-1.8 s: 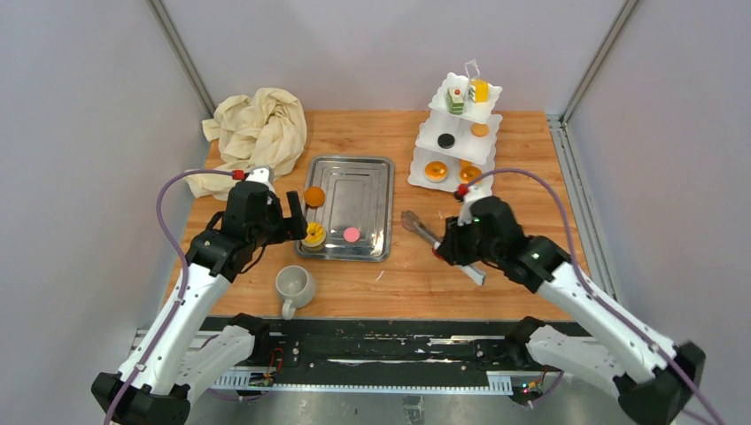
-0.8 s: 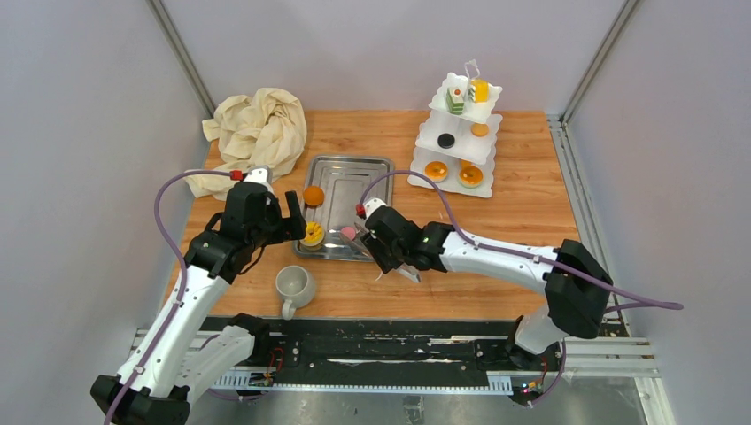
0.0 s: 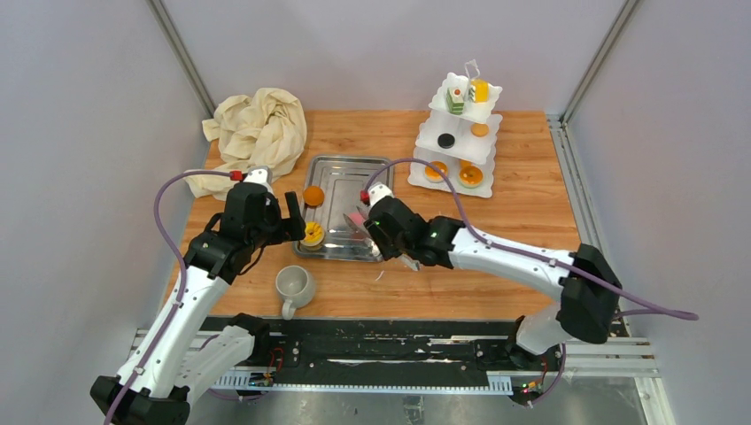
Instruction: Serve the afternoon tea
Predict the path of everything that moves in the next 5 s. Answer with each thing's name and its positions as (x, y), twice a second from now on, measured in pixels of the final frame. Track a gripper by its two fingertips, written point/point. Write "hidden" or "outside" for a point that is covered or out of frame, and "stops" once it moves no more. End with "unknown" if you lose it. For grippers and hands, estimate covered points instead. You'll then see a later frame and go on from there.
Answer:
metal tongs: (383, 239) (448, 209) (486, 188) (492, 175) (482, 184) (469, 207) (438, 230) (376, 245) (354, 241) (351, 240) (368, 234)
pink macaron: (357, 218) (428, 179) (474, 156) (480, 149) (474, 147) stops
yellow tart: (313, 235) (313, 235) (313, 235) (313, 235) (313, 235) (313, 235) (313, 235) (313, 235) (313, 234) (315, 233) (330, 222)
robot's right gripper: (380, 243)/(390, 236) (443, 204)/(455, 201) (490, 191)/(503, 191) (486, 177)/(498, 178) (485, 170)/(500, 171) (501, 194)/(510, 194) (429, 236)/(436, 232) (371, 248)/(380, 243) (346, 242)/(359, 237) (346, 243)/(354, 240) (367, 236)/(375, 234)

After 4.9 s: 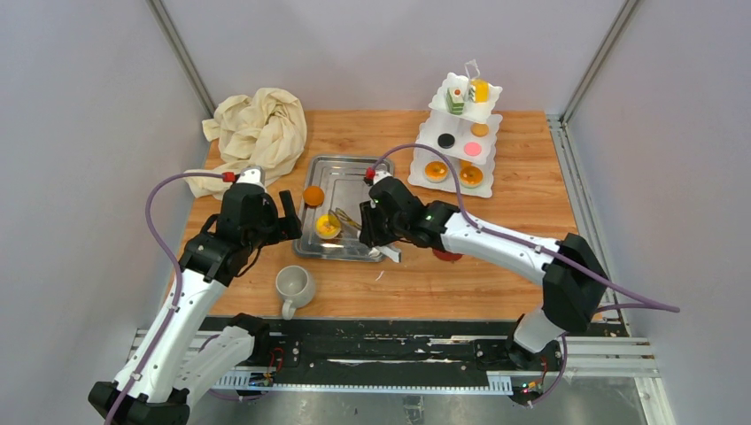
metal tongs: (365, 237) (387, 215) (416, 187) (469, 185) (504, 186) (512, 165) (513, 142) (501, 138) (489, 139) (482, 141) (491, 147)
yellow tart: (327, 227) (350, 196) (377, 161) (437, 153) (479, 153) (491, 135) (494, 115) hidden hidden (451, 116) (449, 116)
robot's right gripper: (362, 238)/(370, 235) (389, 218)/(398, 216) (409, 187)/(417, 187) (471, 186)/(479, 187) (499, 187)/(508, 189) (515, 170)/(523, 174) (507, 142)/(514, 145) (493, 133)/(499, 137) (479, 138)/(485, 142) stops

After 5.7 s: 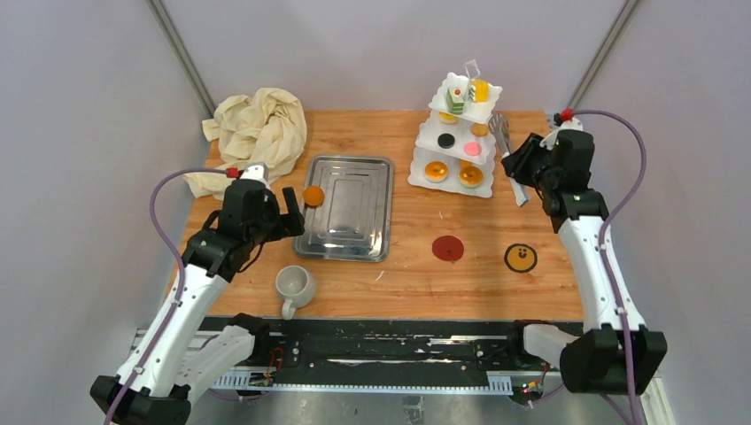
metal tongs: (509, 158) (543, 199) (529, 190) (522, 194) (518, 195) stops
robot's left gripper: (267, 224)/(303, 218) (269, 225)/(304, 219) (270, 226)/(305, 220) (272, 225)/(307, 220) (272, 225)/(307, 219) (272, 225)/(308, 219) (269, 235)/(305, 230) (271, 274)/(307, 270) (273, 306)/(309, 306) (282, 306)/(307, 307) (286, 311)/(300, 309)
robot's right gripper: (504, 160)/(513, 163) (540, 198)/(548, 202) (527, 193)/(534, 196) (520, 195)/(526, 198) (512, 192)/(525, 200) (513, 177)/(531, 188) (444, 220)/(462, 223) (429, 240)/(448, 241) (433, 239)/(453, 239) stops

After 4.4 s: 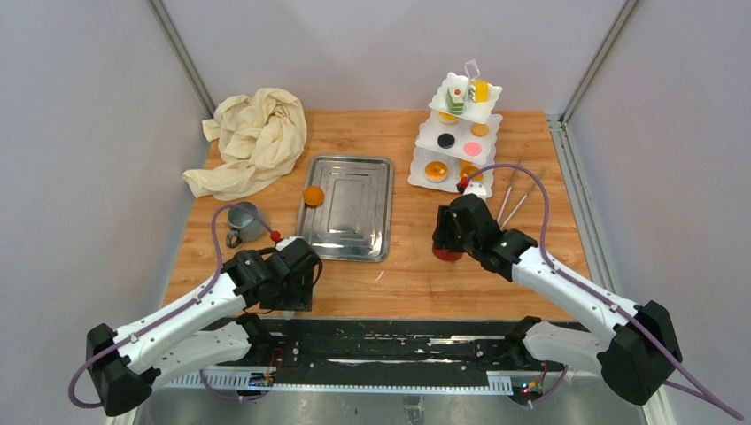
white mug: (295, 288) (298, 285) (310, 280) (366, 260) (399, 255) (411, 255) (408, 258) (408, 258) (408, 258) hidden hidden
robot's left gripper: (281, 306)/(307, 306) (285, 311)/(301, 309) (292, 308)/(298, 307) (349, 274)/(355, 276) (392, 260)/(397, 263) (398, 264)/(403, 267) (391, 258)/(411, 267) (310, 228)/(344, 233) (276, 235)/(314, 240) (283, 235)/(320, 242) (288, 237)/(324, 245)
robot's right gripper: (435, 235)/(454, 236) (436, 236)/(454, 236) (440, 237)/(458, 237) (469, 228)/(488, 232) (494, 237)/(513, 243) (498, 240)/(517, 245) (488, 235)/(512, 240) (422, 259)/(444, 263) (383, 262)/(405, 269) (388, 271)/(400, 276) (396, 276)/(407, 278)

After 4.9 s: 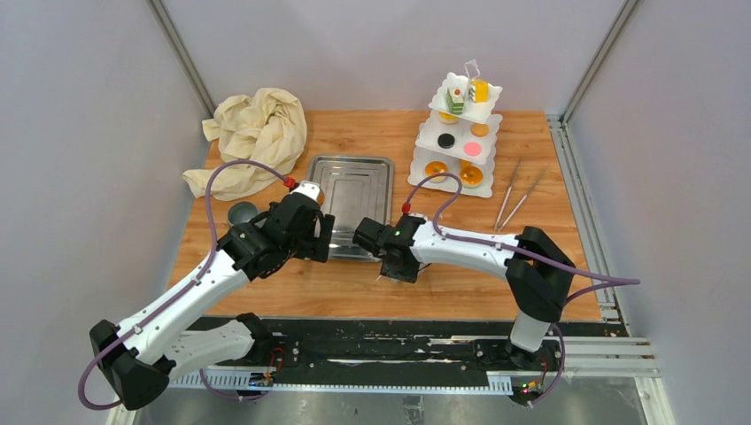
robot's left gripper: (288, 237)/(324, 245) (288, 239)/(324, 248) (290, 240)/(326, 249) (292, 242)/(327, 250) (293, 244)/(329, 253) (294, 244)/(329, 253) (296, 245)/(331, 253) (296, 246)/(331, 253) (281, 238)/(318, 241) (231, 246)/(265, 230) (225, 239)/(258, 225)
robot's right gripper: (394, 275)/(406, 278) (412, 268)/(416, 268) (488, 246)/(492, 247) (520, 261)/(523, 263) (513, 267)/(517, 270) (515, 270)/(519, 273) (514, 267)/(518, 270) (507, 252)/(528, 265) (504, 218)/(530, 228) (481, 229)/(507, 235) (482, 230)/(509, 235)

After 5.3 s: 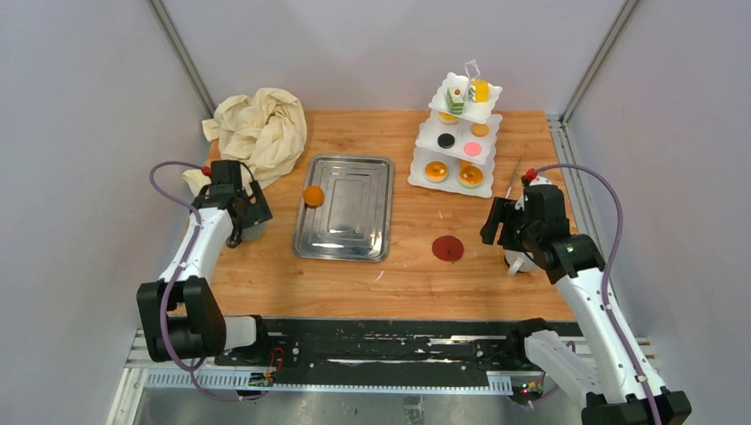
robot's left gripper: (232, 232)/(264, 219) (243, 241)/(274, 226) (227, 240)/(260, 226) (248, 245)/(278, 230) (241, 233)/(270, 220) (235, 235)/(265, 219) (231, 206)/(263, 192) (234, 179)/(267, 172) (238, 188)/(263, 186) (244, 198)/(252, 197) (250, 212)/(256, 209)

